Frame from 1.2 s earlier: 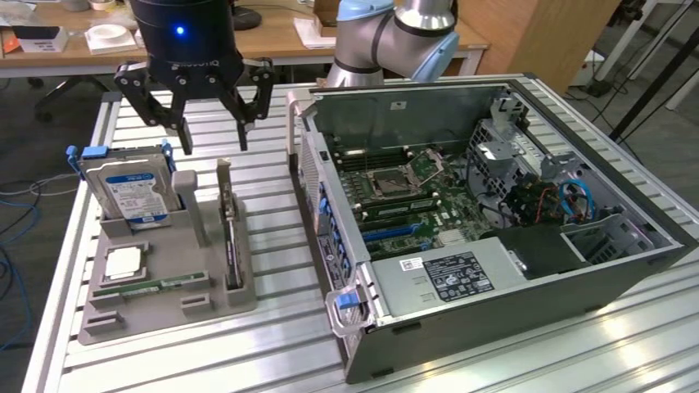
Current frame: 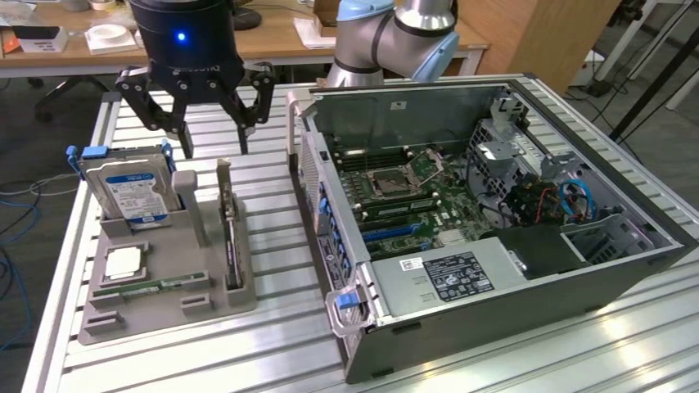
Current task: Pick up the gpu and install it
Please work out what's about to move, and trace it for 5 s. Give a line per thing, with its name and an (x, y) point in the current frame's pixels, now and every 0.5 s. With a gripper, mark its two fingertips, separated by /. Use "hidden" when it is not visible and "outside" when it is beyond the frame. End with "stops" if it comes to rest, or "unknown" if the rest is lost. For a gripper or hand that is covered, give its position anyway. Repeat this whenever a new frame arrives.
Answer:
gripper: (189, 156)/(245, 154) (189, 159)/(245, 157) (190, 162)/(245, 159) (190, 165)/(246, 162) (190, 169)/(246, 165) (191, 172)/(246, 169) (191, 177)/(247, 173) (192, 181)/(248, 177) (193, 185)/(248, 180) (194, 188)/(248, 184) (194, 192)/(249, 187)

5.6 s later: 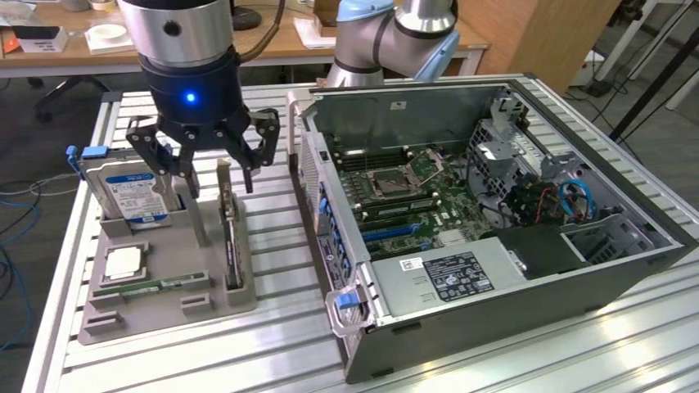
gripper: (196, 198)/(249, 192) (196, 201)/(250, 195) (197, 204)/(251, 198) (198, 206)/(251, 201) (198, 210)/(251, 204) (199, 213)/(251, 207) (200, 216)/(251, 211) (200, 220)/(250, 213) (200, 222)/(250, 216) (200, 225)/(250, 220) (201, 230)/(250, 223)

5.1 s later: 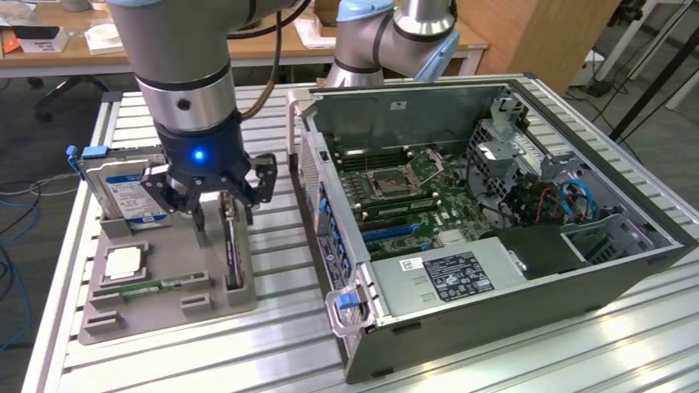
gripper: (201, 230)/(250, 224) (201, 233)/(250, 228) (202, 237)/(250, 232) (203, 240)/(250, 235) (203, 243)/(250, 237) (203, 245)/(250, 239) (204, 246)/(250, 240) (204, 246)/(250, 240) (207, 246)/(249, 241) (212, 246)/(245, 242) (214, 246)/(242, 242)

